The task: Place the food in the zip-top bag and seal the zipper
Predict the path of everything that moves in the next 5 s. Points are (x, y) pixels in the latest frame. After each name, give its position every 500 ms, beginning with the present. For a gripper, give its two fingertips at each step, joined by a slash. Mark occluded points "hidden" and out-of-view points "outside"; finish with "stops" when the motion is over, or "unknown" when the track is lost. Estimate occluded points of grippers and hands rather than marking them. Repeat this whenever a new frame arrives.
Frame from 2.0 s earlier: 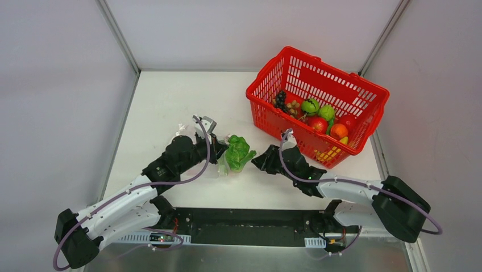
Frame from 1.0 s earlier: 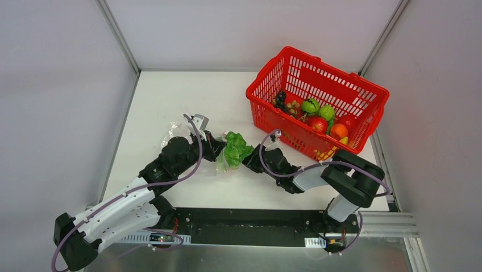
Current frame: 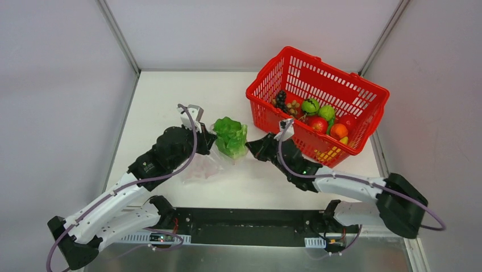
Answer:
clear zip-top bag: (211, 157) (225, 144) (229, 137) (233, 134) (228, 136) (222, 139) (219, 146) (216, 150) (216, 148) (220, 145) (223, 145)
green lettuce head: (230, 138) (229, 128) (227, 126) (232, 121) (224, 138) (217, 154) (212, 163) (209, 167) (210, 165) (216, 158) (219, 158)
robot's left gripper: (216, 134)/(216, 134) (206, 127)/(207, 127) (209, 130)/(209, 130) (206, 128)/(207, 128) (219, 131)/(219, 131) (209, 128)/(209, 128) (200, 127)/(201, 127) (206, 132)/(214, 134) (209, 129)/(210, 129) (213, 124)/(214, 124) (219, 123)/(219, 123)
robot's right gripper: (247, 143)/(247, 143) (250, 123)/(250, 123) (248, 128)/(248, 128) (263, 115)/(263, 115) (240, 125)/(240, 125) (244, 113)/(244, 113) (244, 120)/(244, 120) (244, 133)/(244, 133) (241, 132)/(241, 132) (257, 102)/(274, 102) (309, 93)/(328, 102)

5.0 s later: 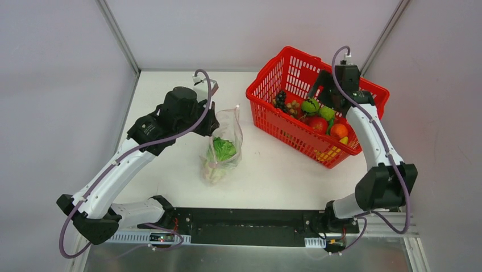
green lettuce head: (219, 158) (222, 157) (223, 157) (222, 157) (221, 157) (228, 156) (230, 156) (230, 156) (228, 154) stops
bunch of red grapes: (304, 119) (304, 119) (304, 119) (304, 114) (307, 100) (283, 92) (246, 102) (237, 112) (234, 146) (233, 150) (231, 150)
robot's left gripper: (219, 123)/(220, 123) (229, 121)/(229, 121) (229, 120)/(229, 120) (227, 121)/(227, 121) (227, 120)/(227, 120) (228, 119)/(228, 120) (228, 119)/(228, 120) (228, 118)/(228, 118) (225, 115)/(225, 115) stops
robot's right gripper: (309, 94)/(328, 103) (295, 116)/(309, 122) (297, 126)/(304, 128) (302, 116)/(303, 116) (306, 94)/(307, 95) (284, 81)/(285, 81) (240, 99)/(240, 99) (232, 111)/(233, 110) (233, 115)/(241, 108) (277, 85)/(292, 86) (309, 114)/(328, 123)

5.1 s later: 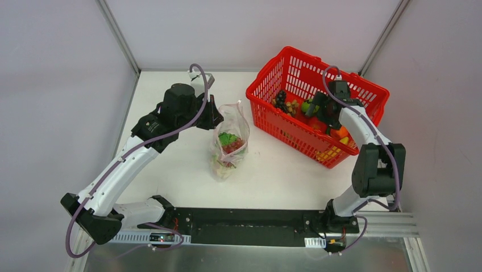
red apple: (318, 125) (317, 125) (316, 125) (315, 123) (311, 114) (315, 99) (279, 103) (241, 124) (232, 132) (237, 141) (238, 144)
robot's right gripper: (309, 116)/(328, 125) (311, 114)/(328, 124) (308, 119)/(325, 128) (308, 115)/(322, 123) (307, 104)/(320, 113) (309, 88)/(321, 97) (271, 100)/(279, 100) (232, 127)/(239, 117) (223, 132)/(236, 119) (224, 127)/(240, 112) (250, 101)/(272, 94)

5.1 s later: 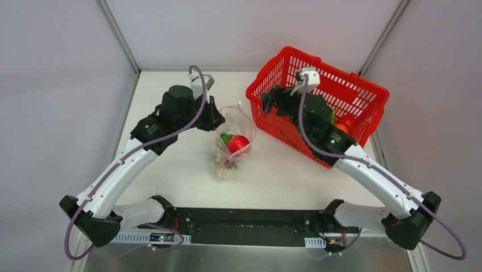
light green round fruit: (326, 113) (326, 113) (326, 113) (323, 113) (319, 112) (313, 110) (307, 104) (295, 100) (260, 112) (235, 127) (229, 131)
robot's right gripper: (262, 93)/(285, 91) (321, 95)/(341, 105) (323, 96)/(341, 107) (323, 105)/(337, 114) (320, 111)/(330, 118) (309, 106)/(318, 114) (309, 96)/(316, 104) (299, 90)/(304, 94) (258, 115)/(261, 109) (229, 129)/(237, 120) (226, 125)/(237, 115)

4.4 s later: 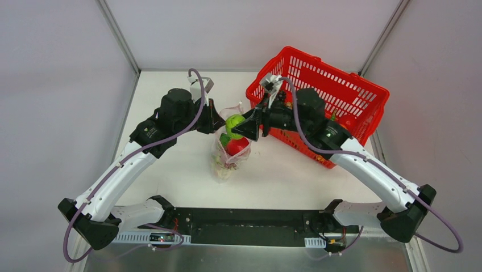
light green round fruit: (236, 126) (230, 130) (225, 134) stops
orange fruit: hidden hidden (339, 131) (339, 131) (339, 131) (339, 131) (339, 131) (338, 132) (335, 133) (324, 130) (312, 121)
green chili pepper: (330, 125) (330, 125) (330, 125) hidden (330, 125) (330, 125) (330, 125) (329, 125) (326, 125) (320, 122) (322, 121)
robot's right gripper: (233, 128)/(239, 118) (227, 127)/(237, 117) (217, 129)/(233, 115) (245, 108)/(265, 97) (308, 78)/(331, 85) (325, 98)/(346, 107) (329, 112)/(350, 119) (330, 124)/(348, 129) (329, 125)/(346, 131) (319, 122)/(332, 128) (307, 115)/(318, 122)

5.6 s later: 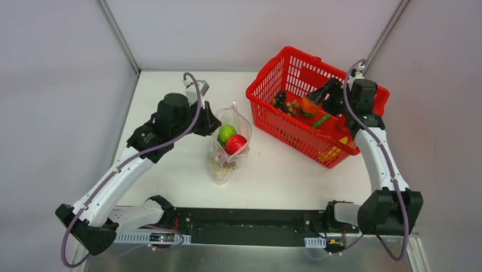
orange fruit: (310, 104) (290, 100) (252, 116) (237, 122) (234, 125) (235, 129) (238, 133) (240, 135) (239, 137) (235, 141) (220, 153)
robot's left gripper: (221, 122)/(222, 122) (221, 122)/(222, 122) (222, 122)/(223, 122) (223, 122)/(223, 122) (223, 122)/(223, 122) (222, 122)/(222, 122) (222, 122)/(222, 122) (221, 122)/(222, 122) (221, 122)/(221, 122) (219, 121)/(219, 121) (203, 121)/(203, 122)
robot's right gripper: (308, 95)/(319, 102) (291, 91)/(298, 95) (249, 113)/(254, 107) (222, 127)/(233, 118) (225, 123)/(238, 113) (222, 120)/(237, 108) (226, 121)/(243, 108) (244, 110)/(264, 99) (246, 126)/(258, 119) (239, 120)/(239, 120) (234, 109)/(234, 109)

